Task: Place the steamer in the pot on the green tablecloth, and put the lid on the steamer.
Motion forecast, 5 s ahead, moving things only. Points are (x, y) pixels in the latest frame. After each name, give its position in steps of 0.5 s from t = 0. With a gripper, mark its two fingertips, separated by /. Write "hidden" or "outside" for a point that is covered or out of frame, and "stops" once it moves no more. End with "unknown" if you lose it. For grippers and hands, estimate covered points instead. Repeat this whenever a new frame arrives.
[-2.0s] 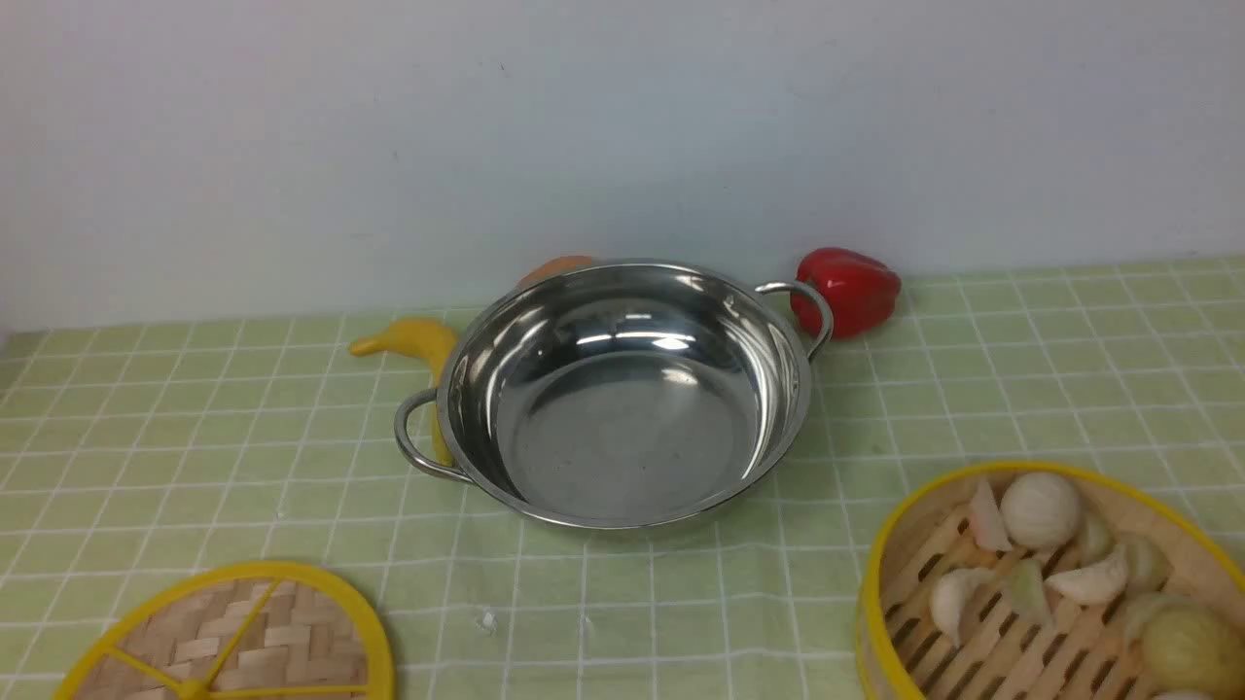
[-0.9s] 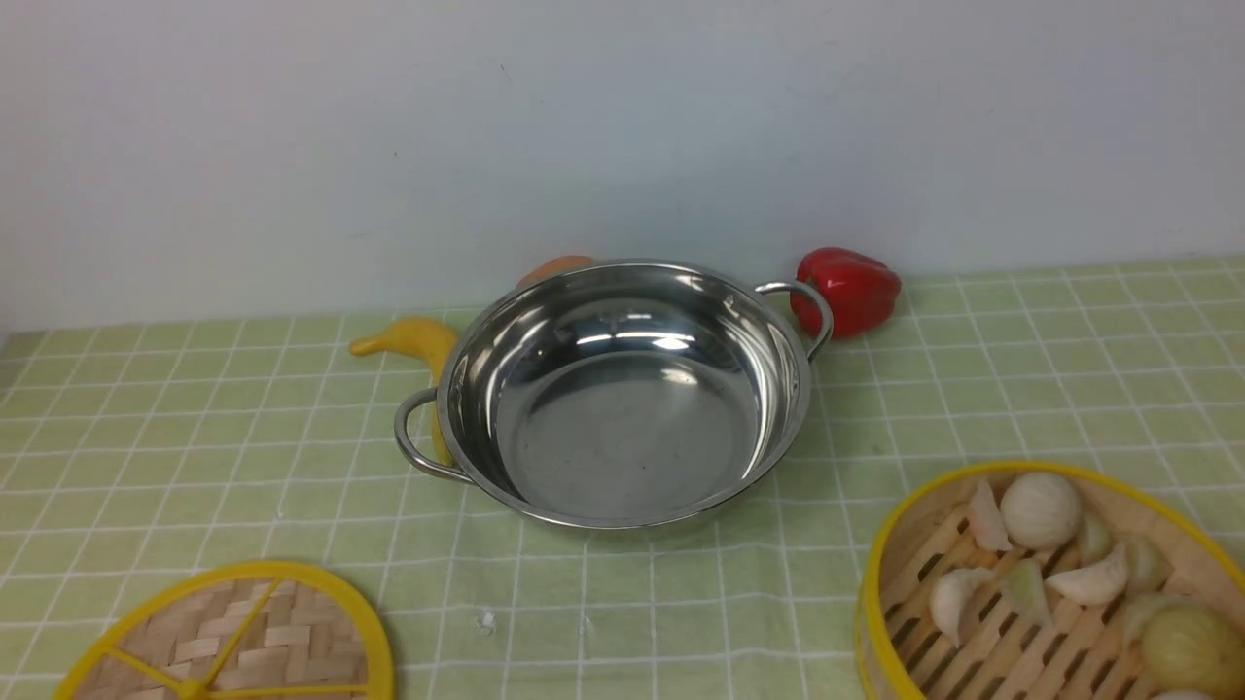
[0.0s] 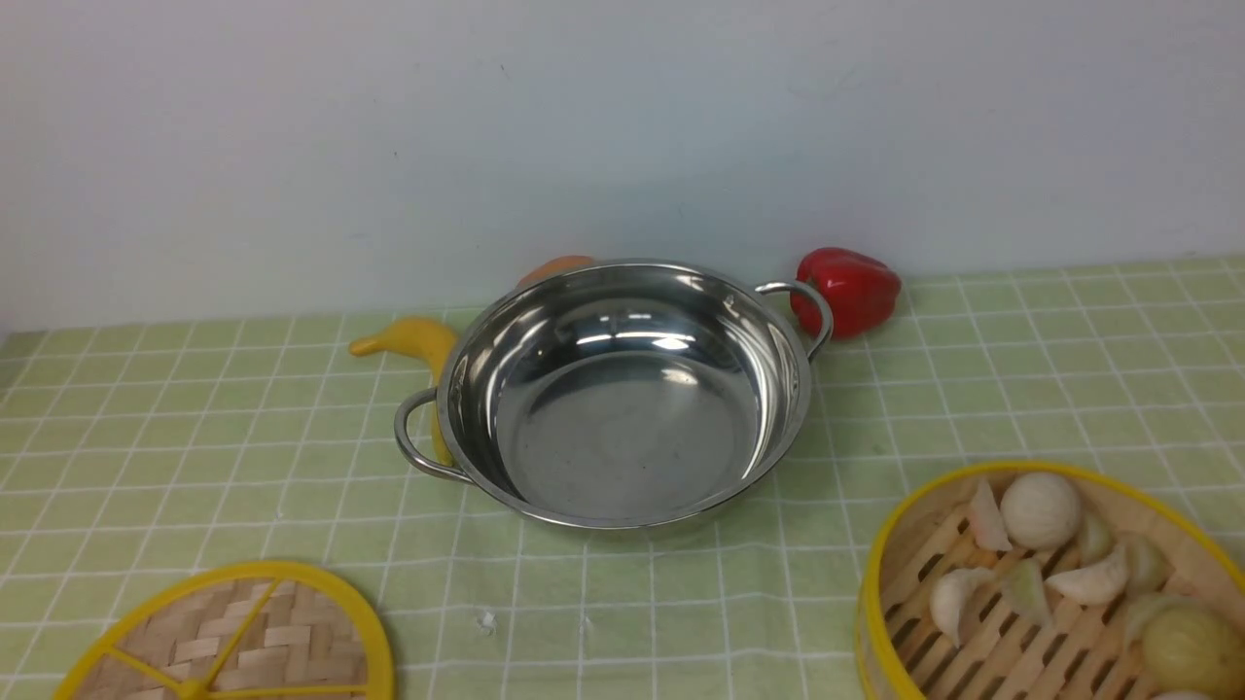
bamboo steamer basket with food: (1062, 622) (1062, 622) (1062, 622) (1062, 622) (1062, 622) (1062, 622) (1062, 622) (1062, 622) (1082, 539) (862, 270) (649, 302)
robot's right gripper: outside outside outside outside (981, 591)/(1014, 570) (854, 662)/(898, 639) (856, 698)/(910, 677) outside (920, 633)/(931, 627) (763, 401)/(769, 390) (592, 420)/(595, 409)

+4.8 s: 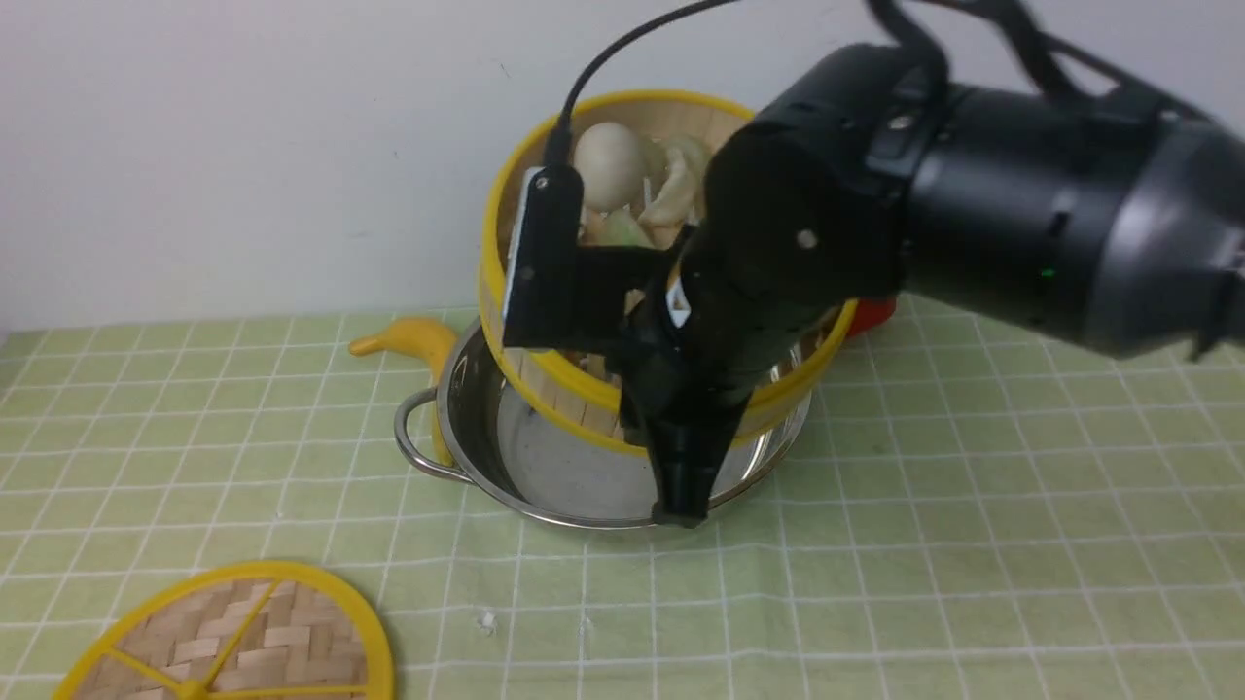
bamboo steamer basket with food: (669, 274) (619, 344) (622, 381) (626, 399) stops
robot's right gripper: (616, 410)/(620, 399) (584, 461)/(587, 451) (597, 503)/(599, 493) (597, 509)/(605, 465) (584, 449)/(604, 386) (524, 59)/(524, 59) outside (983, 244)/(990, 242) outside outside outside

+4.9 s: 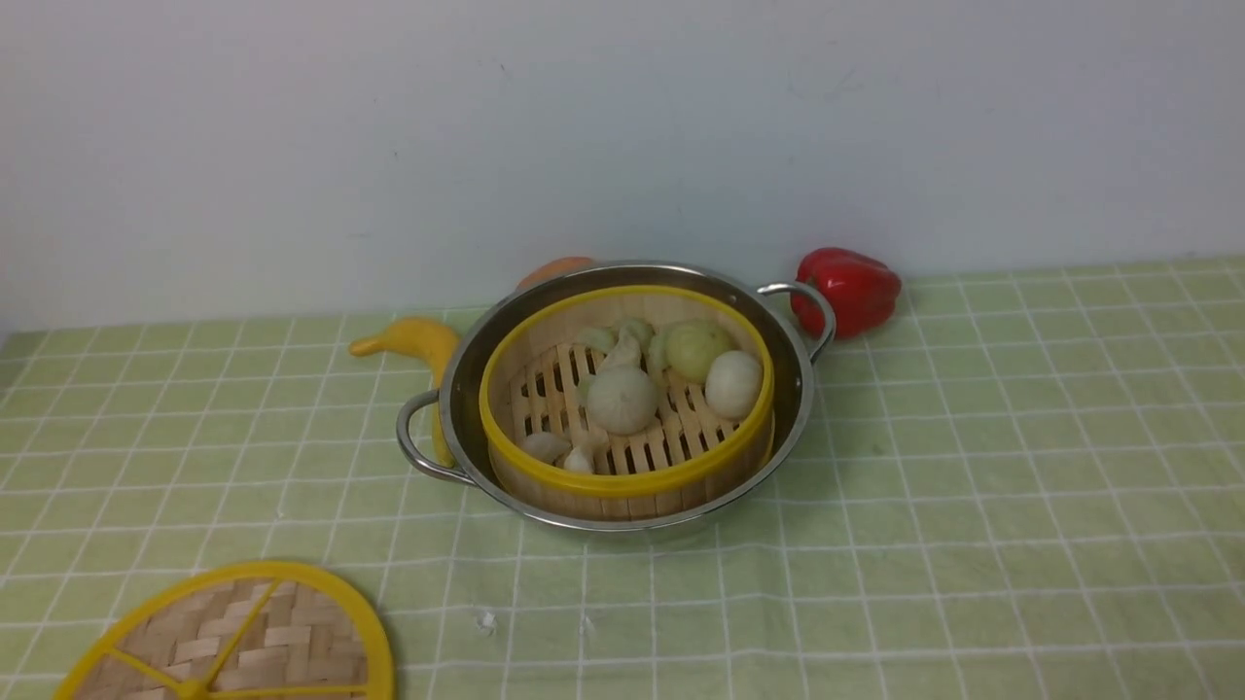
yellow-rimmed woven lid: (210, 688) (210, 688) (210, 688) (210, 688) (210, 688) (210, 688) (210, 688) (210, 688) (210, 688) (197, 630) (292, 450)
robot's left gripper: outside outside outside (52, 682)/(115, 673) (28, 621)/(53, 594) outside outside (141, 683)/(201, 687) outside outside (180, 394)/(198, 401)

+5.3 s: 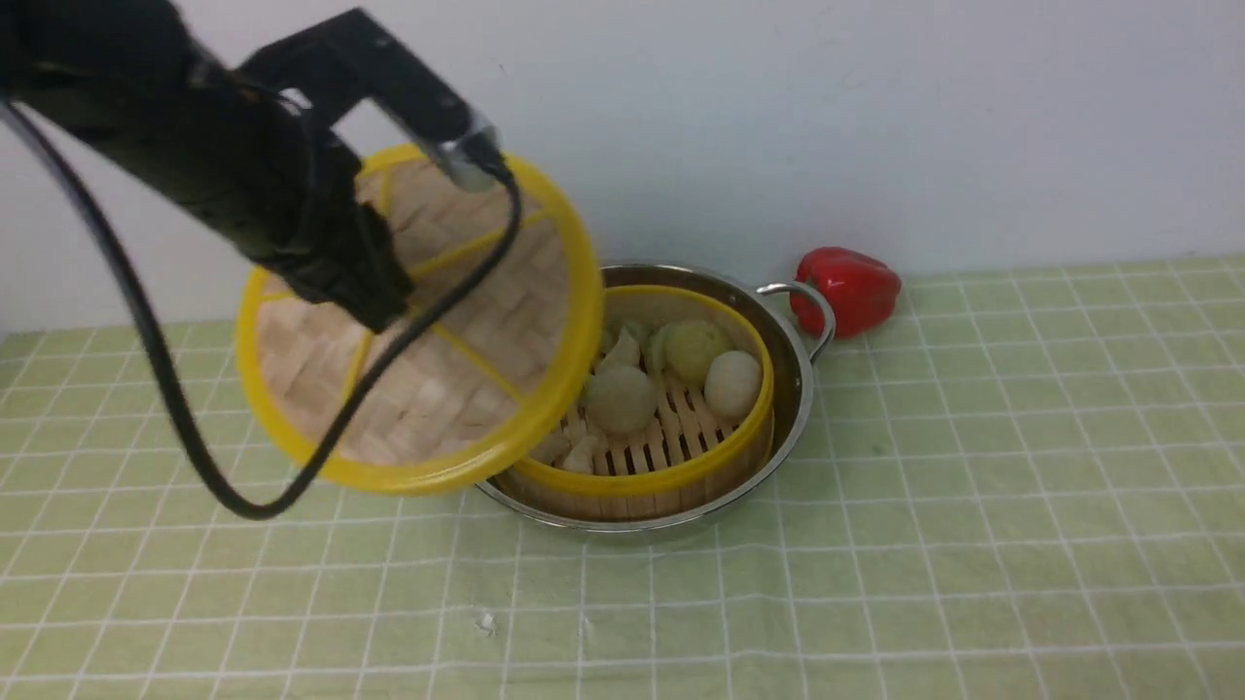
yellow-rimmed woven lid: (420, 319) (533, 313) (598, 324) (612, 326) (601, 324) (589, 323) (589, 357) (600, 354) (611, 361) (617, 367) (623, 379)
robot's left gripper: (388, 296)/(400, 310) (609, 306)/(615, 321) (612, 315)/(618, 330) (612, 313)/(618, 328) (620, 254)/(628, 268) (581, 299)/(591, 311) (579, 342)/(588, 356) (602, 324)/(610, 337) (617, 327)/(624, 340) (626, 336)/(633, 349) (633, 344)/(641, 359)

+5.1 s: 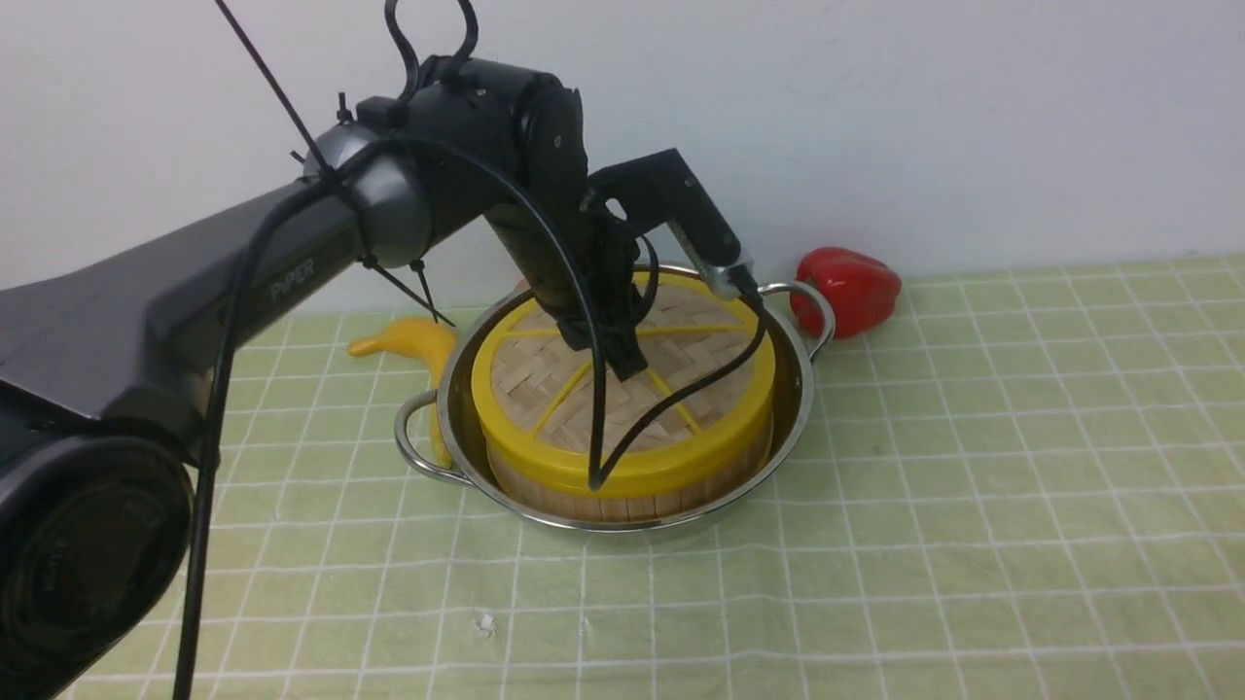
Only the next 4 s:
robot's left gripper: (620, 339)/(634, 365) outside/(598, 64) outside/(592, 4) (66, 343)/(188, 387) outside/(119, 696) outside stops

